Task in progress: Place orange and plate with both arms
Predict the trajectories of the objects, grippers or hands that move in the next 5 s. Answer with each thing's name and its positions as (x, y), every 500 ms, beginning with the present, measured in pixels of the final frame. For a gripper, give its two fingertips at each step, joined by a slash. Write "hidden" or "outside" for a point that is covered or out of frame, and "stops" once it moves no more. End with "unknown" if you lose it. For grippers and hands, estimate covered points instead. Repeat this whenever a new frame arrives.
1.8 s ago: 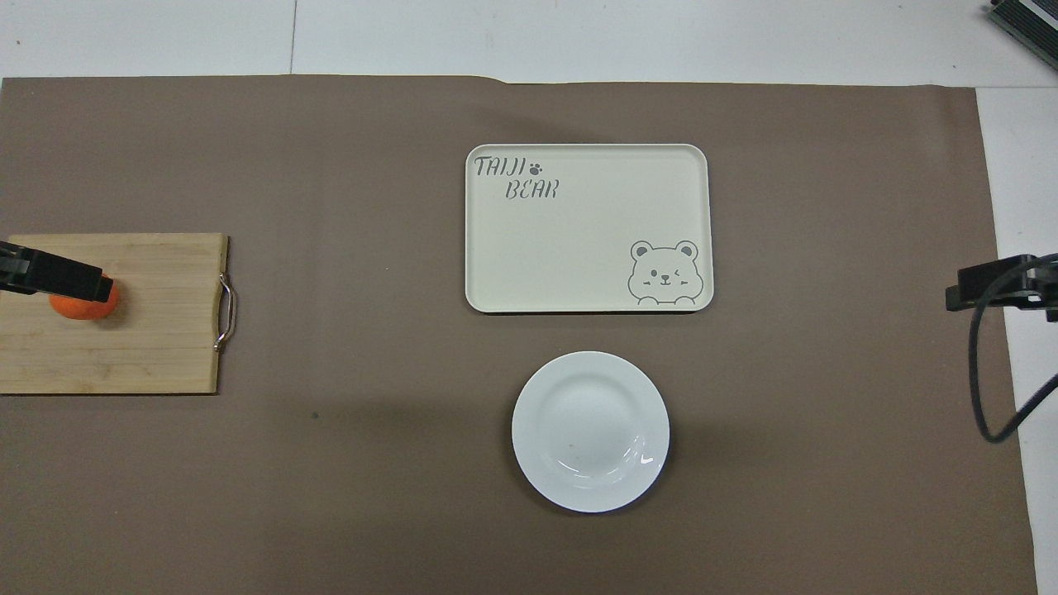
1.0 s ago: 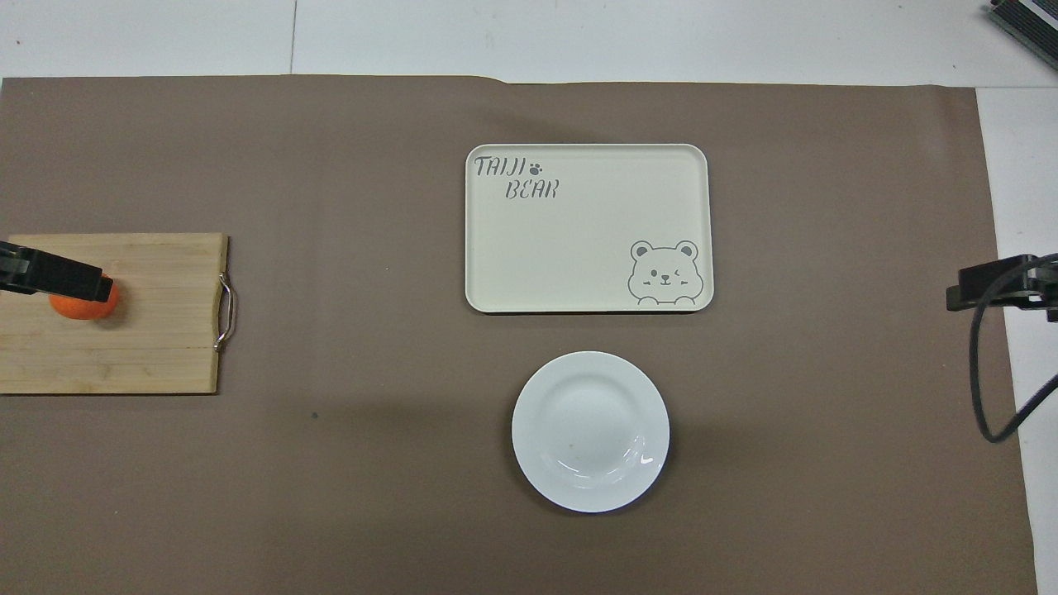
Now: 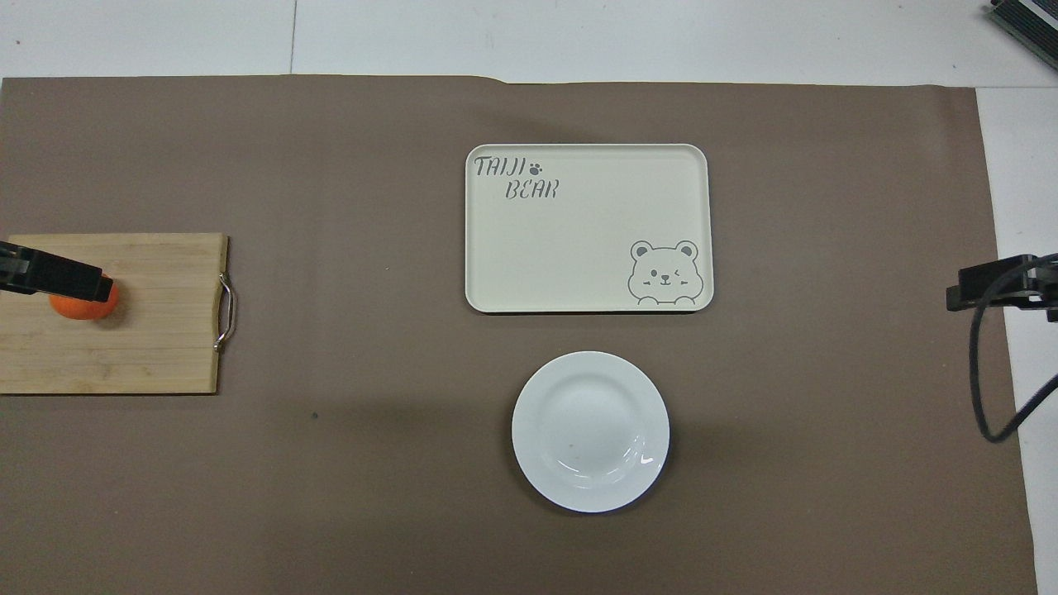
orange: (83, 294) (83, 294) (83, 294) (83, 294) (83, 294) (83, 294) (84, 294) (84, 288) (128, 250) (245, 244) (383, 270)
robot's left gripper: (94, 288)/outside (93, 278)/outside (48, 252)/outside (45, 235)/outside (78, 249)/(14, 233) (109, 282)/(50, 270) (110, 298)/(51, 288) (106, 290)/(59, 281) (154, 253)/(107, 239) (252, 237)/(205, 224) (415, 263)/(366, 255)

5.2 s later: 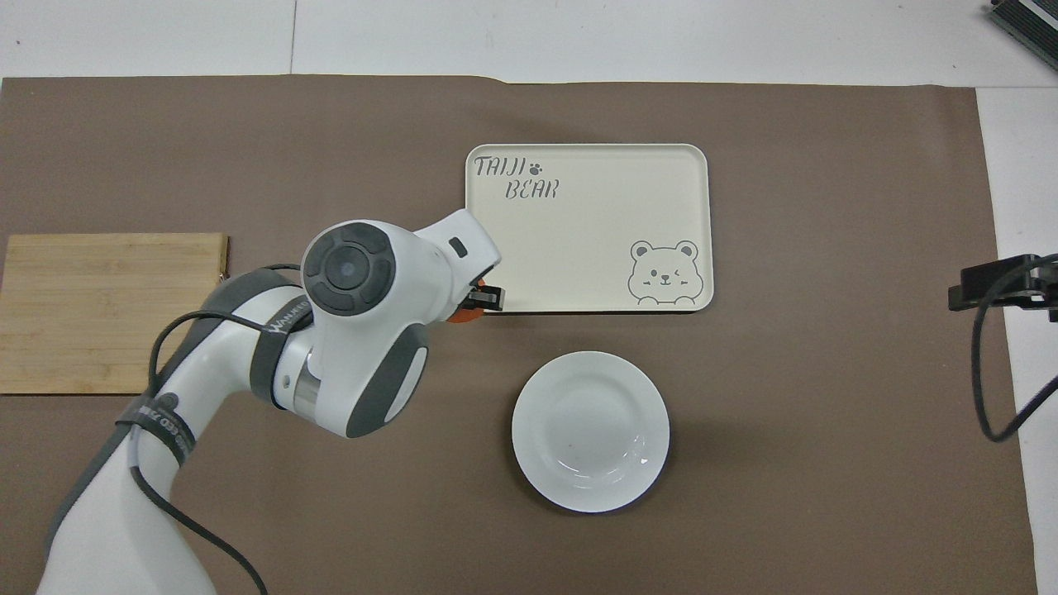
orange: (461, 299) (479, 309) hidden hidden hidden (580, 426) stops
robot's left gripper: (485, 297)/(436, 289) (580, 375)/(531, 362) (596, 416)/(548, 400) (612, 430)/(553, 411) (607, 400)/(544, 383) (532, 351)/(465, 333) (350, 286)/(280, 261) (236, 256)/(153, 233) (145, 274)/(53, 251) (106, 278)/(13, 260) (118, 277)/(28, 260)
robot's right gripper: (1053, 310)/(958, 299) (1056, 308)/(961, 301) (1053, 313)/(959, 307) (1053, 318)/(959, 313) (1053, 318)/(960, 314) (1051, 318)/(958, 314) (958, 320)/(882, 319) (869, 319)/(809, 325) (766, 339)/(717, 339) (714, 371)/(675, 367) (667, 389)/(630, 385)

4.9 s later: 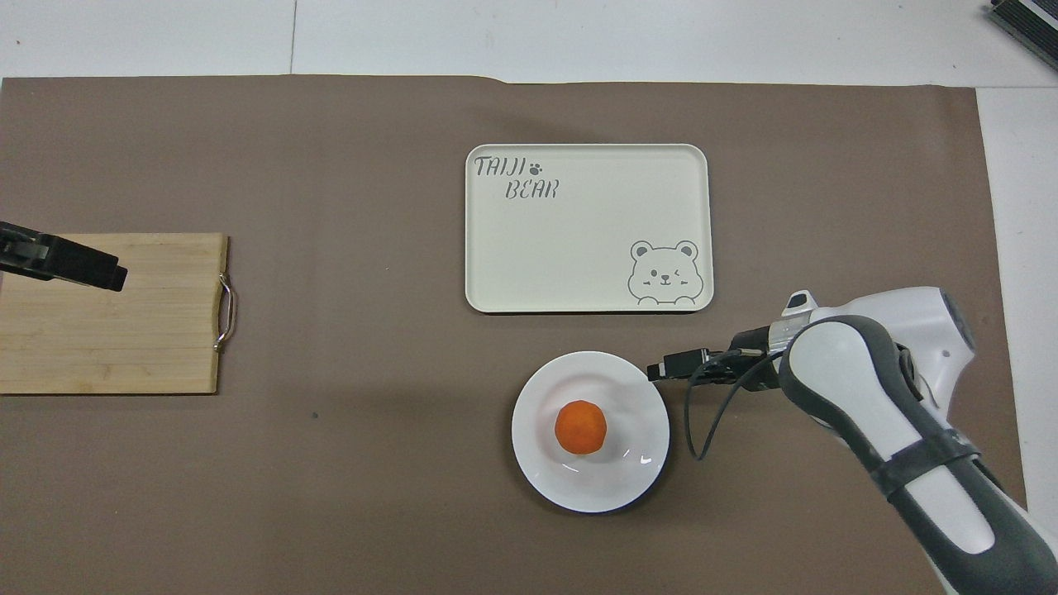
orange: (580, 426) (580, 426) (580, 426) (569, 426) (551, 398) (555, 381) (549, 329) (538, 262) (534, 211) (522, 207) (522, 209)
white plate: (590, 431) (590, 431) (590, 431) (582, 433) (575, 429) (591, 405) (590, 342) (579, 271) (576, 218) (561, 210) (559, 213)
robot's right gripper: (674, 384)/(636, 380) (666, 400)/(628, 397) (664, 416)/(630, 413) (644, 418)/(639, 417) (642, 404)/(639, 404) (661, 369)/(659, 369) (659, 319)/(658, 319) (651, 248)/(650, 248) (640, 199)/(639, 199) (624, 205)/(622, 205) (634, 210)/(632, 209)

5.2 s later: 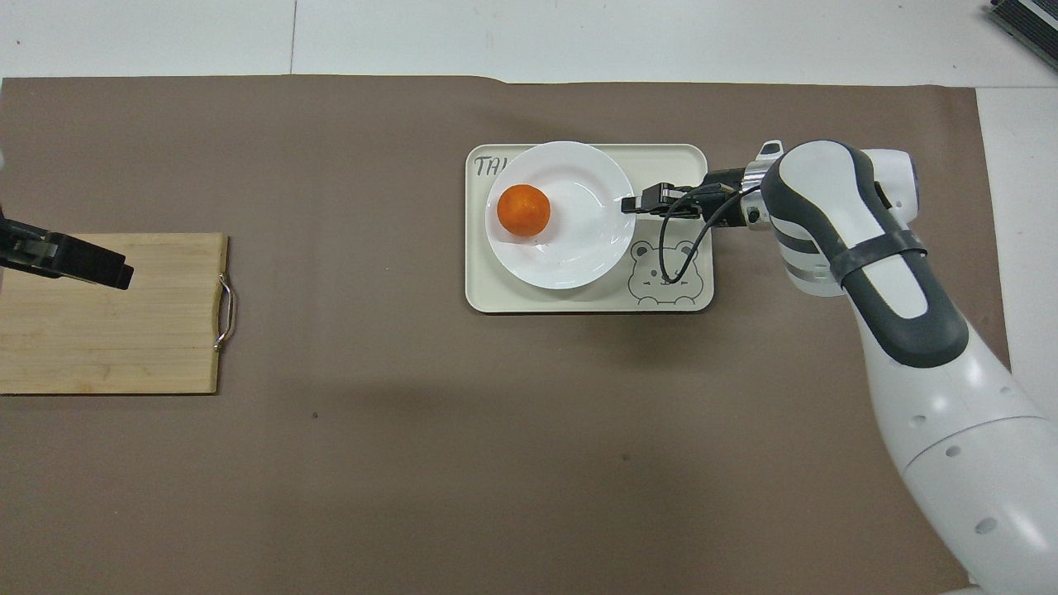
orange: (524, 210) (547, 221) (562, 217) stops
white plate: (560, 215) (582, 225) stops
robot's left gripper: (117, 276)/(25, 258) (117, 276)/(26, 257) (117, 276)/(26, 257) (117, 276)/(26, 257) (117, 275)/(26, 257) (117, 276)/(26, 257) (121, 276)/(29, 257) (121, 276)/(30, 257) (121, 276)/(30, 257) (102, 281)/(9, 264) (96, 291)/(3, 274)
robot's right gripper: (636, 213)/(635, 212) (643, 219)/(642, 218) (663, 223)/(646, 219) (718, 209)/(672, 202) (782, 212)/(720, 204) (887, 225)/(814, 215) (993, 257)/(908, 242) (1035, 314)/(941, 301) (1037, 296)/(942, 292) (1028, 296)/(935, 293) (1024, 296)/(931, 293)

